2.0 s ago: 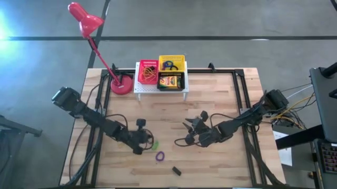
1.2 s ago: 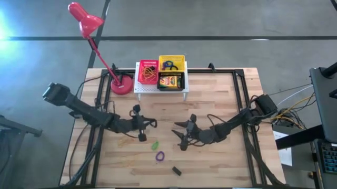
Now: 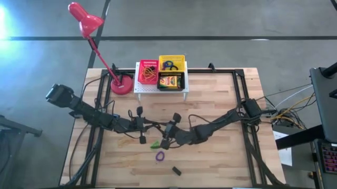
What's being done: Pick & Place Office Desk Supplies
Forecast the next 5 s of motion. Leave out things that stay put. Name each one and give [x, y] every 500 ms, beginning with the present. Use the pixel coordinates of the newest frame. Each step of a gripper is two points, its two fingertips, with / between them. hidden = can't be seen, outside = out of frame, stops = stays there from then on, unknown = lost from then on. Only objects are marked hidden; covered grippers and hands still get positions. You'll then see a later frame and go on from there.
black hair tie: [157, 127] [168, 127] [160, 124] [172, 72] [177, 66] stops
green hair tie: [155, 145] [155, 145] [155, 145] [155, 145] [155, 145] [155, 145] [155, 145] [157, 146] [161, 136] [164, 130] [165, 130]
robot's left gripper: [158, 123]/[158, 124] [156, 121]/[157, 128] [156, 121]/[157, 128] [156, 121]/[157, 127] [156, 121]/[156, 127] [155, 124]/[155, 131] [150, 135]/[149, 141] [158, 142]/[157, 147] [158, 135]/[158, 135] [163, 128]/[163, 129] [163, 130]/[163, 131]
robot's right gripper: [156, 127]/[158, 123] [170, 127]/[171, 126] [162, 126]/[162, 125] [175, 66]/[176, 65] [176, 61]/[178, 59] [175, 105]/[176, 100] [179, 146]/[179, 142] [172, 134]/[173, 131] [172, 138]/[173, 135] [169, 136]/[169, 132] [164, 131]/[165, 128]

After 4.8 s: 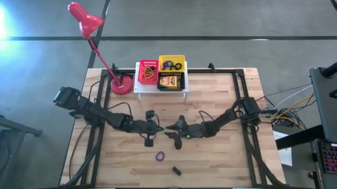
green hair tie: [164, 130] [165, 130] [169, 131] [172, 132] [175, 117] [177, 78] hidden [179, 67] stops
robot's left gripper: [163, 129]/[163, 130] [163, 130]/[163, 131] [162, 130]/[162, 131] [160, 124]/[161, 130] [163, 125]/[163, 131] [163, 125]/[163, 131] [163, 125]/[163, 131] [162, 125]/[163, 131] [160, 141]/[159, 147] [159, 151]/[158, 157] [163, 150]/[162, 155]
robot's right gripper: [164, 132]/[165, 128] [165, 131]/[166, 127] [163, 130]/[164, 130] [174, 134]/[174, 133] [174, 109]/[174, 109] [181, 63]/[181, 63] [178, 64]/[179, 63] [176, 80]/[179, 75] [183, 143]/[183, 137] [174, 150]/[175, 144] [174, 152]/[174, 147]

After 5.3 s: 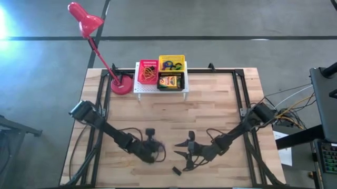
purple hair tie: [161, 146] [162, 132] [164, 131] [166, 129] [167, 115] [167, 64] [170, 62] stops
small black rectangular block: [176, 171] [176, 171] [176, 171] [176, 171] [176, 171] [176, 171] [176, 171] [176, 171] [176, 171] [176, 171] [178, 164]
robot's left gripper: [162, 145]/[162, 145] [161, 131]/[161, 131] [162, 125]/[163, 126] [164, 123]/[165, 128] [157, 117]/[159, 124] [156, 118]/[158, 124] [156, 119]/[158, 125] [156, 119]/[158, 125] [159, 121]/[160, 127] [160, 133]/[161, 140] [159, 136]/[160, 143]
robot's right gripper: [174, 151]/[175, 146] [168, 136]/[170, 130] [164, 129]/[165, 124] [167, 126]/[167, 126] [169, 113]/[170, 113] [175, 62]/[175, 61] [172, 61]/[174, 59] [173, 83]/[175, 77] [183, 145]/[182, 140] [182, 173]/[179, 166] [178, 173]/[177, 172]

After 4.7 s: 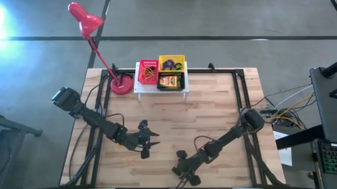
small black rectangular block: [176, 171] [180, 160] [172, 132] [172, 131] [171, 130] [168, 132] [161, 119] [153, 86] [150, 71] stops
robot's left gripper: [159, 136]/[160, 142] [159, 136]/[160, 143] [162, 125]/[163, 131] [168, 121]/[168, 127] [171, 124]/[171, 126] [169, 128]/[169, 128] [165, 126]/[165, 126] [151, 76]/[151, 76] [146, 67]/[149, 72] [141, 108]/[142, 116] [118, 139]/[122, 143]
robot's right gripper: [179, 178]/[176, 171] [178, 161]/[178, 161] [169, 136]/[169, 136] [167, 135]/[167, 135] [167, 136]/[167, 136] [169, 139]/[168, 133] [174, 137]/[173, 131] [171, 134]/[170, 128] stops

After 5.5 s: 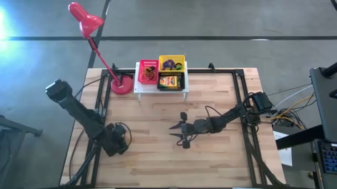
tan rubber band: [125, 142] [134, 116] [143, 91] [150, 71] stops
tan rubber band: [129, 161] [129, 161] [129, 161] [129, 161] [129, 161] [129, 161] [129, 161] [142, 155] [146, 130] [147, 81] [150, 71]
robot's left gripper: [125, 138]/[126, 139] [156, 137]/[156, 137] [158, 74]/[158, 74] [149, 63]/[151, 66] [148, 93]/[149, 98] [134, 147]/[133, 153] [132, 158]/[131, 164] [144, 152]/[144, 152] [147, 128]/[147, 128] [137, 72]/[137, 72] [148, 64]/[148, 65]

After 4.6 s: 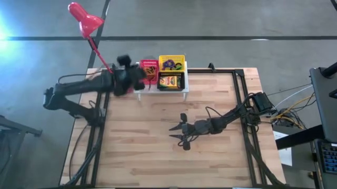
robot's left gripper: [137, 65]/[137, 65] [148, 64]/[148, 64] [150, 62]/[150, 62] [143, 64]/[143, 64] [146, 61]/[149, 65] [143, 67]/[146, 72] [145, 72]/[149, 77] [162, 113]/[162, 115] [163, 121]/[163, 124] stops
robot's right gripper: [169, 135]/[169, 131] [169, 135]/[169, 131] [169, 136]/[169, 131] [170, 136]/[169, 131] [170, 136]/[169, 131] [170, 136]/[169, 131] [170, 136]/[170, 132] [190, 132]/[189, 131] [209, 124]/[209, 124] [217, 120]/[217, 120] [214, 116]/[214, 116]

